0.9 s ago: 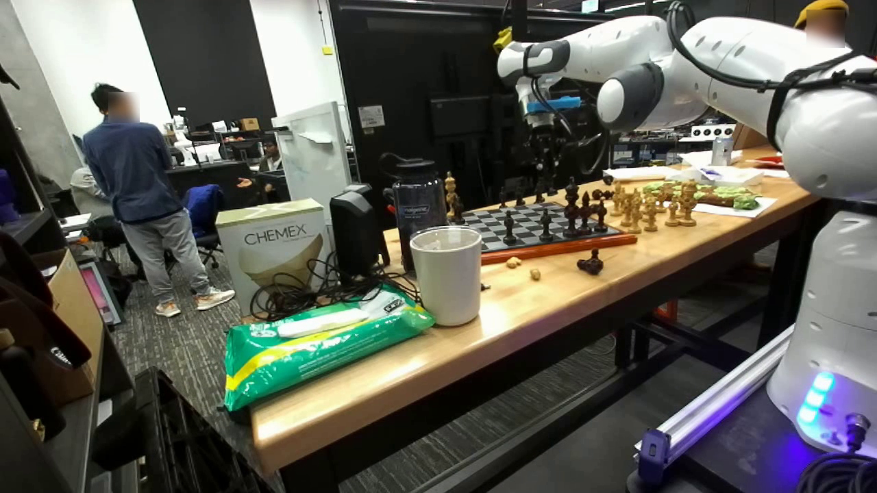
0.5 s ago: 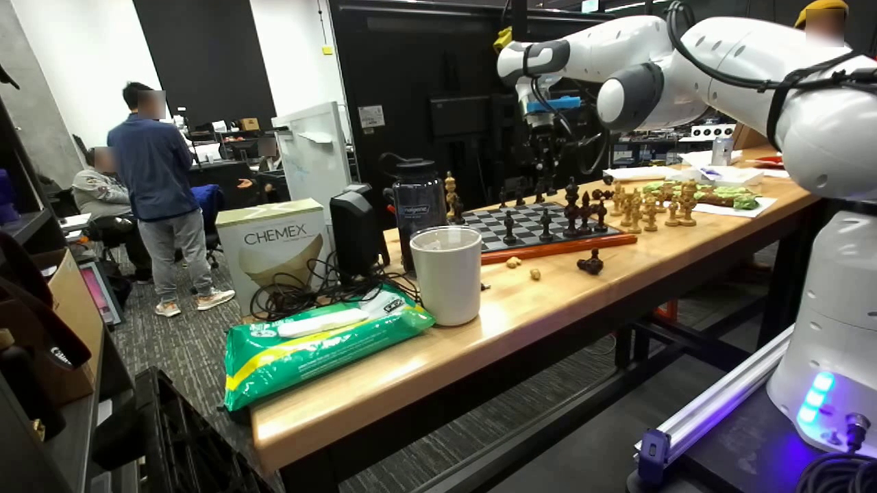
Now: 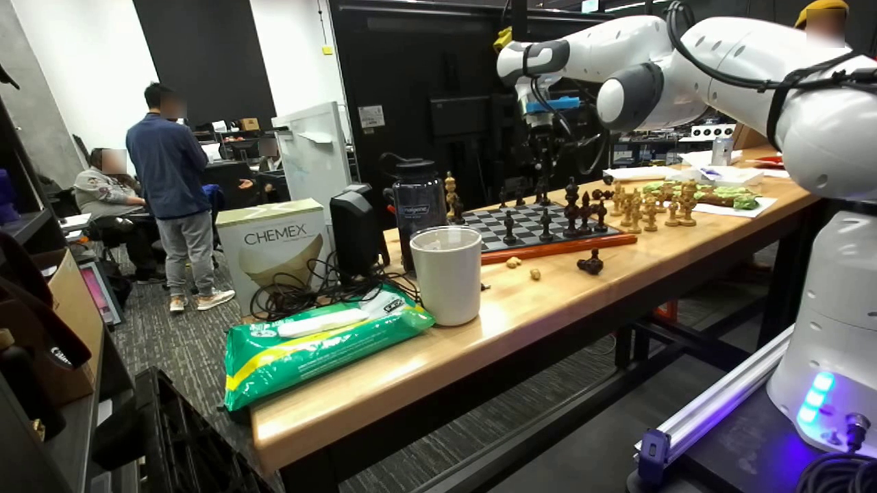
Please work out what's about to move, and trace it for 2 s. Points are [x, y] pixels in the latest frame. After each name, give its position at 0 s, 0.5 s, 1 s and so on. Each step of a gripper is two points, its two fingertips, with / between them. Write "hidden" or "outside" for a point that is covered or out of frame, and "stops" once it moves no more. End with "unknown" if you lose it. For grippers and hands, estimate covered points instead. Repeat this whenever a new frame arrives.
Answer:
black robot gripper: [540, 183]/[548, 182] [534, 175]/[554, 173] [528, 155]/[557, 152] [525, 121]/[555, 118] [525, 119]/[555, 116]

